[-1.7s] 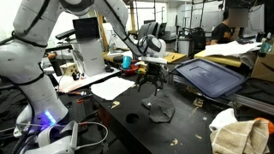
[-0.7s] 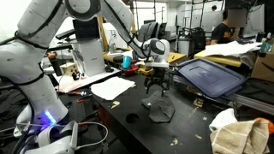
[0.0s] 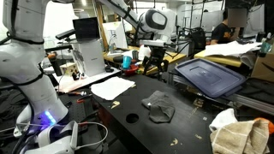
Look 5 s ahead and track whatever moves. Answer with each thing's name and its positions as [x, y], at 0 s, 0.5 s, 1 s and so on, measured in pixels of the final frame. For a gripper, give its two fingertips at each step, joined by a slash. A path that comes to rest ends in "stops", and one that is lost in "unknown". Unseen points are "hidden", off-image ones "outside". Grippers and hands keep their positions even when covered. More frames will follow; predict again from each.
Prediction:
dark grey cloth: [159, 107] [159, 107] [159, 107] [159, 107] [159, 107] [159, 107] [160, 107] [163, 108] [165, 108] [161, 107] [158, 106]
gripper: [158, 79]/[145, 75] [158, 82]/[145, 78] [163, 92]/[150, 89] [163, 102]/[150, 99] [165, 103]/[150, 102] [161, 106]/[153, 105] [157, 106]/[156, 106] [162, 104]/[162, 104] [167, 102]/[167, 102] [161, 100]/[160, 100] [153, 101]/[153, 101]

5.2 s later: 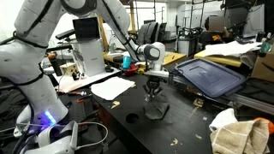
gripper: [151, 101]/[151, 101] [148, 99]/[147, 99] [155, 97]/[146, 96] [156, 95]/[141, 93] [154, 98]/[141, 96] [151, 101]/[144, 99] [150, 99]/[149, 99] [159, 97]/[158, 97] [179, 93]/[175, 93] [182, 97]/[172, 97] [173, 104]/[171, 102]

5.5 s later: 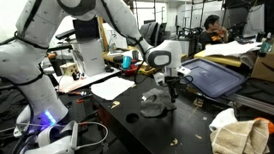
dark grey cloth: [157, 103] [158, 103] [161, 103] [163, 103] stops
gripper: [173, 102]/[173, 102] [173, 105]/[173, 105] [182, 105]/[182, 105] [187, 100]/[186, 100] [177, 97]/[174, 95] [164, 93]/[156, 86] [155, 97]/[147, 88] [159, 99]/[150, 90] [159, 101]/[150, 95] [158, 100]/[155, 98] [158, 99]/[158, 98]

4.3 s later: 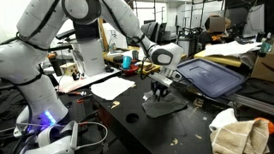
dark grey cloth: [163, 104] [164, 103] [166, 102] [165, 103] [162, 104] [160, 104] [159, 104] [158, 104] [158, 104] [158, 104] [155, 102]
gripper: [159, 100]/[153, 97] [157, 99]/[157, 99] [160, 98]/[160, 98] [153, 96]/[152, 96] [145, 95]/[144, 95] [136, 97]/[134, 97] [135, 97]/[127, 97] [150, 94]/[140, 95] [154, 95]/[151, 96] [154, 95]/[154, 95] [151, 92]/[151, 92]

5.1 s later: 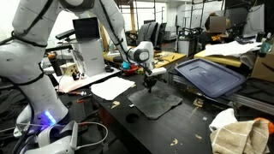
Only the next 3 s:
gripper: [150, 92]/[150, 92] [145, 92]/[145, 92] [143, 92]/[143, 92] [151, 89]/[143, 90] [157, 88]/[141, 86] [147, 82]/[135, 78] [135, 71]/[129, 66]

